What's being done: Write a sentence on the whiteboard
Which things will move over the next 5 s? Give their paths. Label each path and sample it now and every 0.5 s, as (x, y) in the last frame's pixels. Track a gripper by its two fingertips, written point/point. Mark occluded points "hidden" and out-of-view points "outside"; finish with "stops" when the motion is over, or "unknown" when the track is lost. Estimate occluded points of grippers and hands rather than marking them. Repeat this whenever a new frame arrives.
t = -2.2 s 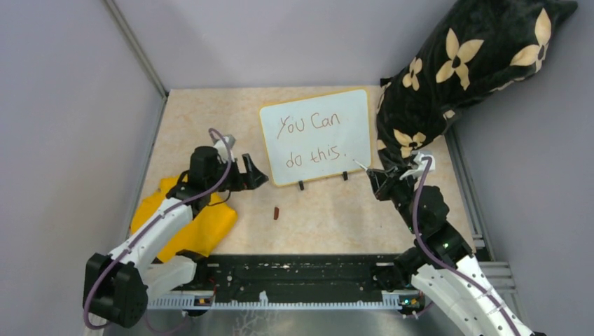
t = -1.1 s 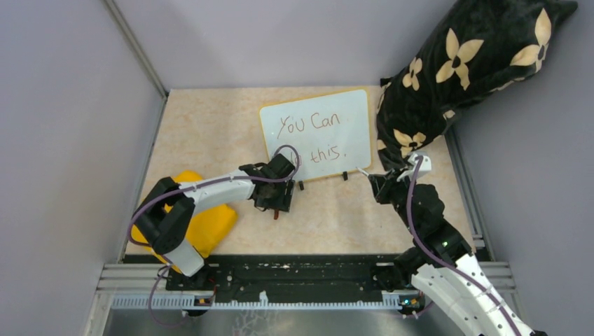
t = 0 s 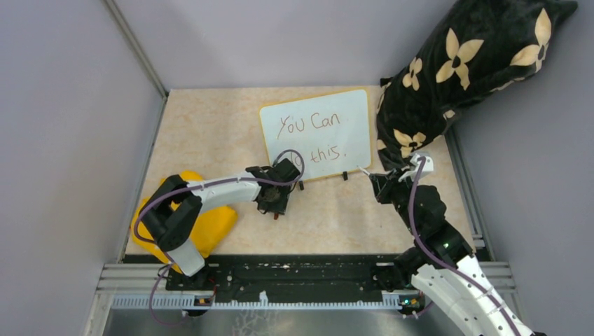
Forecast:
white marker pen: (372, 176) (373, 175) (374, 175) (375, 175) (372, 169) (356, 140) (341, 120) (329, 149) (317, 159) (295, 157) (286, 160)
red marker cap: (276, 213) (276, 213) (276, 213) (278, 213) (276, 204) (272, 157) (267, 119) (262, 128) (265, 128) (261, 129) (257, 128)
robot's left gripper: (270, 210)/(281, 213) (272, 212)/(281, 214) (274, 212)/(281, 214) (279, 213)/(279, 213) (277, 207)/(277, 207) (278, 158)/(278, 158) (268, 114)/(268, 114) (261, 126)/(261, 126) (264, 125)/(264, 125) (259, 125)/(259, 125) (255, 125)/(255, 125)
robot's right gripper: (373, 174)/(375, 174) (374, 173)/(377, 173) (375, 174)/(378, 174) (377, 173)/(379, 173) (377, 173)/(379, 173) (372, 151)/(374, 151) (331, 117)/(334, 116) (332, 150)/(335, 149) (321, 162)/(324, 161) (299, 160)/(302, 159) (290, 164)/(293, 162)

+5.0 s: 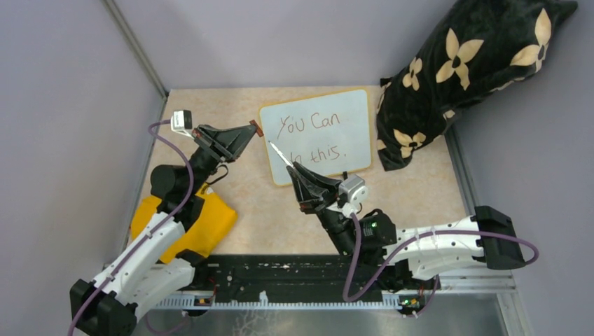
white marker pen: (286, 161) (285, 161) (284, 162) (283, 162) (282, 162) (282, 162) (282, 162) (281, 162) (280, 154) (279, 140) (282, 132)
red marker cap: (256, 128) (256, 128) (257, 130) (258, 132) (259, 133) (260, 135) (260, 135) (260, 137) (261, 129) (262, 113) (266, 105)
robot's left gripper: (254, 124)/(254, 124) (254, 125)/(254, 125) (255, 126)/(255, 126) (256, 128)/(256, 128) (257, 129)/(257, 129) (258, 131)/(258, 131) (258, 131)/(258, 131) (259, 132)/(259, 132) (260, 132)/(260, 132) (259, 113)/(259, 113) (265, 99)/(265, 99)
robot's right gripper: (290, 164)/(293, 162) (290, 165)/(292, 163) (287, 166)/(290, 164) (287, 164)/(290, 163) (286, 165)/(289, 163) (286, 165)/(289, 163) (286, 165)/(289, 163) (285, 164)/(288, 162) (283, 162)/(286, 160) (282, 145)/(286, 144) (282, 130)/(285, 128)

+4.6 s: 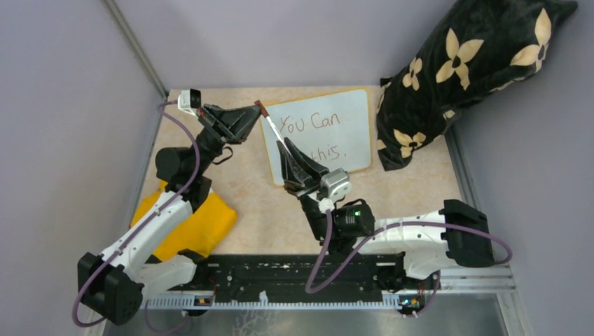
white marker pen: (279, 136) (283, 131) (287, 128) (290, 125) (291, 121) (303, 123) (296, 136) (293, 143) (293, 146) stops
red marker cap: (262, 109) (268, 103) (273, 100) (277, 97) (278, 92) (284, 94) (273, 112) (269, 121) (268, 125) stops
robot's left gripper: (260, 106)/(260, 106) (267, 100)/(267, 100) (273, 99)/(273, 99) (280, 97)/(280, 97) (278, 110)/(274, 111) (281, 122)/(275, 129) (272, 101)/(272, 117) (280, 106)/(281, 126) (279, 112)/(279, 130) (273, 117)/(271, 128) (271, 122)/(271, 123)
robot's right gripper: (282, 139)/(285, 137) (283, 129)/(287, 128) (287, 127)/(291, 126) (292, 124)/(295, 122) (286, 124)/(290, 122) (303, 119)/(307, 117) (302, 134)/(304, 131) (293, 144)/(295, 142) stops

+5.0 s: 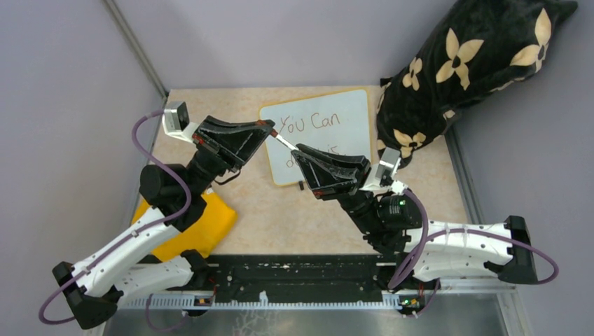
white marker pen: (292, 148) (291, 142) (289, 136) (285, 139) (281, 143) (281, 145) (281, 146) (284, 157) (294, 185) (297, 201) (301, 205)
red marker cap: (267, 128) (268, 121) (267, 115) (262, 118) (257, 123) (255, 126) (254, 128) (260, 139) (282, 166) (289, 183) (293, 187)
robot's left gripper: (271, 122)/(271, 122) (278, 119)/(278, 119) (276, 112)/(276, 112) (279, 132)/(277, 138) (271, 131)/(270, 141) (278, 132)/(278, 138) (275, 136)/(275, 136) (271, 137)/(271, 137) (294, 176)/(294, 176) (300, 198)/(300, 198) (303, 201)/(303, 201)
robot's right gripper: (296, 146)/(298, 144) (297, 142)/(299, 139) (291, 134)/(293, 132) (283, 139)/(286, 137) (285, 141)/(287, 139) (282, 143)/(285, 141) (279, 148)/(282, 144) (277, 168)/(293, 147) (300, 185)/(314, 167) (296, 209)/(305, 192) (298, 211)/(305, 197)

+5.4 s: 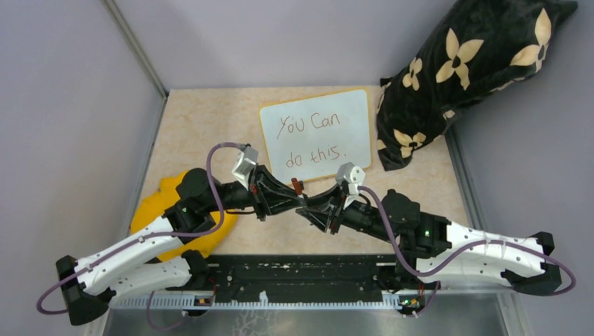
white marker pen: (303, 204) (303, 206) (303, 204) (304, 202) (302, 198) (302, 197) (302, 197) (302, 195) (303, 191) (303, 188) (308, 196)
red marker cap: (296, 186) (295, 187) (296, 186) (299, 184) (295, 179) (296, 179) (295, 179) (295, 177) (295, 175) (294, 173) (300, 179)
robot's left gripper: (307, 199)/(307, 199) (304, 178)/(306, 201) (306, 172)/(308, 182) (311, 180)/(311, 183) (300, 170)/(304, 184) (303, 174)/(306, 186) (305, 182)/(305, 182) (303, 183)/(303, 183) (301, 179)/(303, 187) (273, 154)/(292, 172) (253, 150)/(281, 164)
robot's right gripper: (296, 208)/(300, 201) (295, 206)/(296, 204) (295, 204)/(296, 202) (298, 201)/(299, 200) (295, 199)/(296, 197) (295, 198)/(296, 196) (294, 199)/(298, 193) (294, 192)/(299, 186) (292, 193)/(293, 192) (300, 185)/(302, 184) (304, 190)/(305, 189)

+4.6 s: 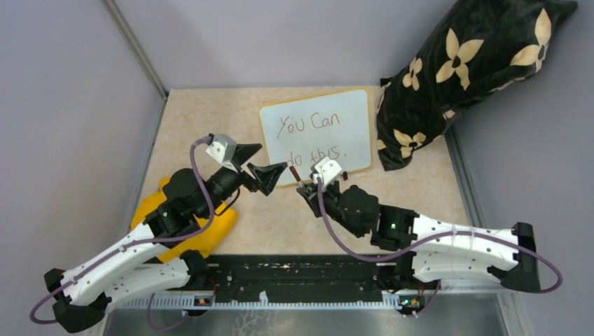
white marker pen: (303, 187) (310, 199) (313, 210) (310, 218) (313, 220) (315, 221) stops
red marker cap: (294, 173) (301, 181) (303, 187) hidden hidden hidden hidden hidden hidden hidden hidden
robot's left gripper: (262, 145)/(286, 162) (255, 154)/(282, 168) (252, 154)/(279, 167) (235, 152)/(265, 162) stops
robot's right gripper: (300, 186)/(301, 185) (308, 192)/(310, 191) (306, 216)/(307, 215) (303, 216)/(304, 215) (309, 218)/(310, 217) (311, 218)/(312, 217) (313, 218)/(315, 216) stops

